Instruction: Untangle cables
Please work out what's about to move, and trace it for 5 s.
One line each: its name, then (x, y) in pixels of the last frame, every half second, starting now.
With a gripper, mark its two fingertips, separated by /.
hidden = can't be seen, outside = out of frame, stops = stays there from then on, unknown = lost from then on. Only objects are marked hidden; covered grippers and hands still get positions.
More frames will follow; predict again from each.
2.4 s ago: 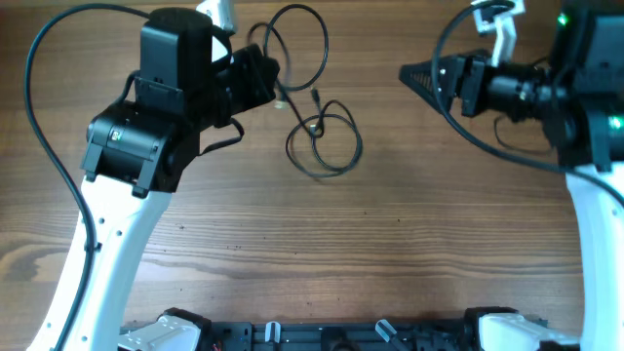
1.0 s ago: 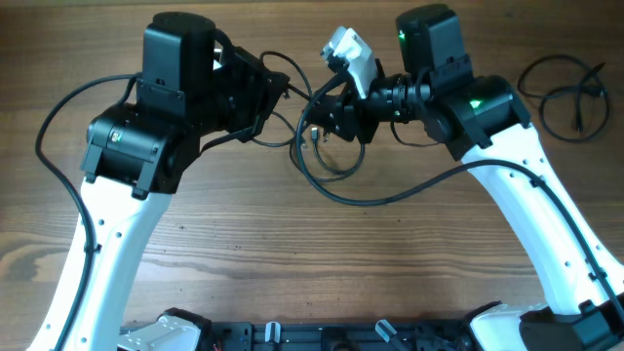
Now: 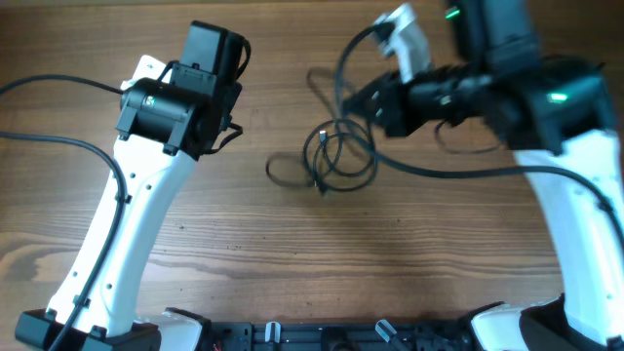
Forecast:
black cable with silver plug: (340, 155) (340, 155) (340, 155) (340, 155) (340, 155) (340, 155) (340, 155) (340, 155) (341, 155) (336, 132) (380, 98)
black looped cable: (318, 137) (534, 66) (610, 162) (611, 170) (595, 171) stops
robot's left gripper: (197, 122)/(215, 89) (181, 117)/(205, 86) (185, 115)/(207, 89) (192, 109)/(213, 83) (191, 96)/(222, 62) (144, 98)/(176, 55) (143, 107)/(176, 61) (144, 114)/(177, 69) stops
robot's right gripper: (349, 102)/(350, 102) (609, 29)/(610, 29) outside outside (579, 74)/(607, 110) (393, 99)/(427, 104) (362, 136)/(382, 137) (361, 141)/(375, 137) (363, 145)/(375, 142) (367, 137)/(367, 137) (431, 33)/(431, 34)

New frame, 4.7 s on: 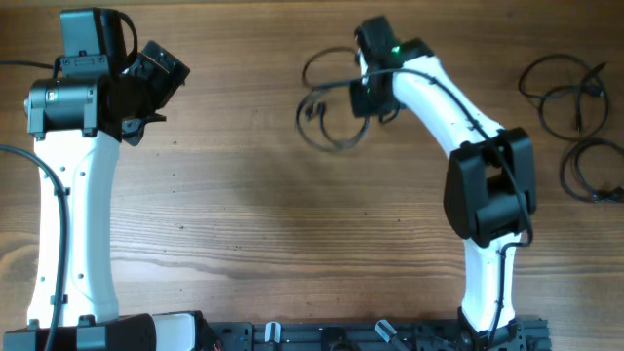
black cable with silver plug: (332, 117) (411, 86) (490, 54) (497, 49) stops
robot's right gripper: (369, 104)/(369, 104) (491, 2)/(491, 2) (539, 1)/(539, 1) (511, 2)/(547, 25) (500, 12)/(555, 23) (519, 75)/(588, 80) (481, 89)/(547, 76) (433, 181)/(488, 161) (428, 189)/(480, 174) stops

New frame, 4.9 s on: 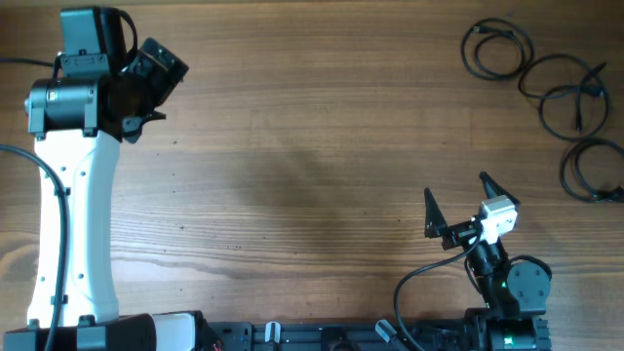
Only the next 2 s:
robot's left gripper: (141, 112)/(175, 67) (122, 157)/(153, 116) (145, 179)/(185, 163) (153, 192)/(195, 179) (154, 193)/(196, 180)

